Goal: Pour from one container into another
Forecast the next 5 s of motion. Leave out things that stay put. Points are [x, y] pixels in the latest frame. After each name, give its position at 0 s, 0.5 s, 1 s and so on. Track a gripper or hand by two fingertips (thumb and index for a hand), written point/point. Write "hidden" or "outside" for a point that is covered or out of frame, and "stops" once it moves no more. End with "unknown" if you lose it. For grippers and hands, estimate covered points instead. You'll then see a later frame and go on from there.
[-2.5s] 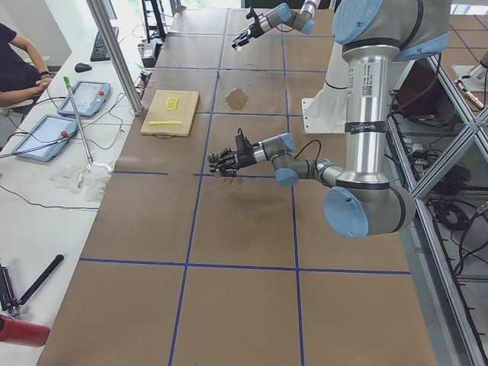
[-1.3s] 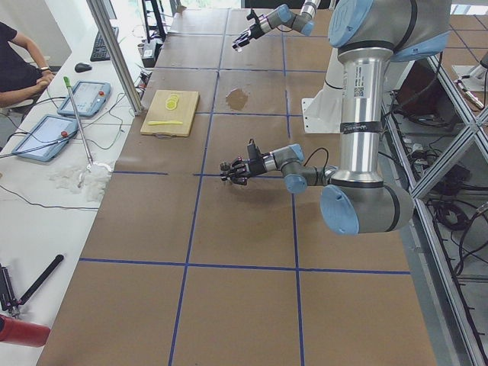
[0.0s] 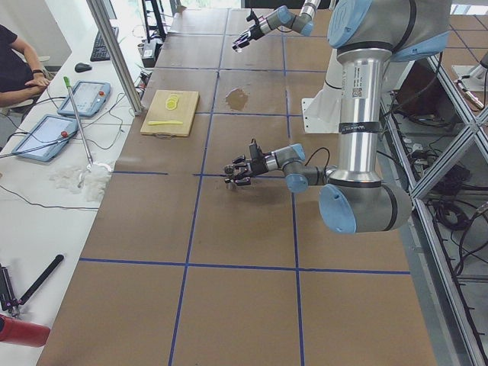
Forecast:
small clear glass cup: [237, 47] [237, 48] [238, 50] [239, 53] [241, 57] [244, 61] stops
human hand on the right: [34, 80]/[26, 84] [39, 79]/[34, 84] [40, 79]/[35, 84] [42, 78]/[42, 82] [45, 77]/[50, 80] [44, 78]/[49, 81] [43, 78]/[48, 81] [43, 77]/[49, 81] stops
robot's left gripper: [225, 181]/[224, 172] [228, 184]/[226, 167] [233, 184]/[231, 167] [244, 184]/[243, 167] [252, 178]/[252, 161] [257, 168]/[257, 150] [258, 166]/[258, 148] [257, 165]/[257, 147] [257, 164]/[257, 146] [257, 158]/[258, 140] [258, 157]/[258, 139]
robot's right gripper: [234, 51]/[234, 47] [234, 51]/[234, 47] [234, 53]/[235, 49] [235, 56]/[236, 52] [237, 60]/[237, 57] [241, 64]/[242, 60] [242, 65]/[243, 61] [243, 66]/[243, 61] [244, 67]/[244, 59] [244, 65]/[244, 57] [249, 57]/[248, 49]

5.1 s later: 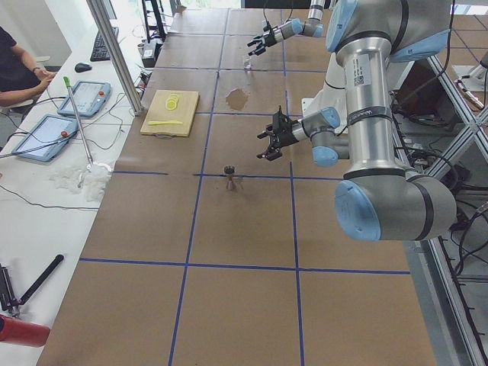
robot's left gripper: [258, 157]/[258, 139] [258, 153]/[259, 135] [251, 143]/[253, 125] [235, 137]/[241, 121] [207, 142]/[219, 128] [179, 176]/[196, 162] [175, 204]/[192, 186] [175, 229]/[191, 209] [180, 250]/[194, 228] [183, 259]/[196, 234] [194, 259]/[205, 233]
robot's right gripper: [249, 57]/[249, 49] [259, 54]/[257, 47] [260, 50]/[258, 43] [251, 40]/[250, 33] [242, 25]/[239, 17] [239, 16]/[236, 9] [241, 13]/[236, 7] [240, 13]/[236, 6] [241, 15]/[237, 9] [242, 15]/[240, 9] [245, 14]/[244, 9]

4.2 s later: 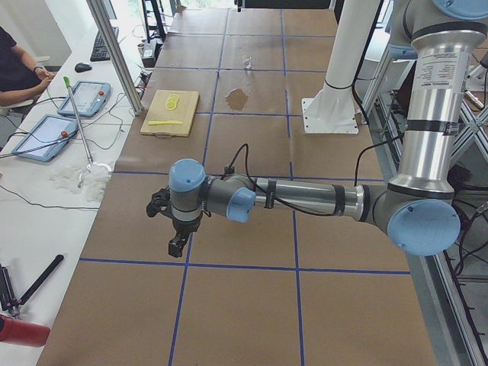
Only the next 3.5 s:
robot's left gripper: [179, 255]/[194, 232] [190, 259]/[202, 233] [195, 259]/[205, 233] stops
robot's right gripper: [241, 15]/[238, 9] [243, 14]/[242, 8] [246, 14]/[245, 9] [244, 9]/[245, 5] [244, 4]/outside stops

